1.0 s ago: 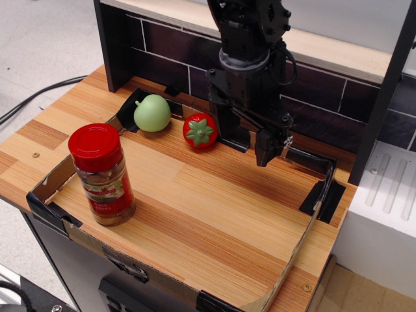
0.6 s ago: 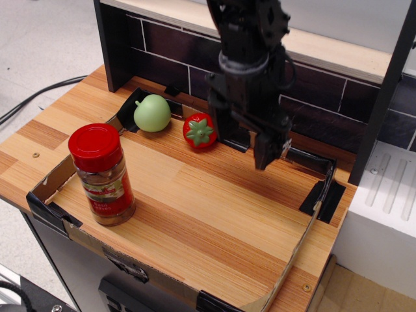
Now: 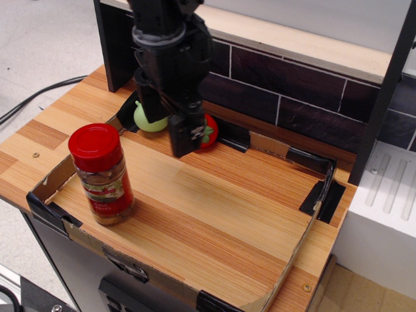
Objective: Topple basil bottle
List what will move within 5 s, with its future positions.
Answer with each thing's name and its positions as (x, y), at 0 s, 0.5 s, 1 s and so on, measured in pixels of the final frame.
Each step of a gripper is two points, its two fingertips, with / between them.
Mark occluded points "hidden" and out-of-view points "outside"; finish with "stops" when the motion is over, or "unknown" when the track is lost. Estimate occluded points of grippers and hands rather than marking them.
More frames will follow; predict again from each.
basil bottle with red cap: (104, 175) (103, 176) (100, 177) (97, 178) (110, 180) (146, 182) (205, 180) (261, 179) (295, 177) (271, 175) (228, 179)
black robot gripper: (153, 122)/(183, 155) (119, 127)/(141, 164) (104, 133)/(123, 171) (89, 140)/(104, 177) (103, 146)/(109, 181) (140, 145)/(148, 179) (201, 145)/(213, 179) (259, 146)/(273, 179) (292, 143)/(307, 174) (261, 141)/(272, 173) (184, 170)/(189, 203)

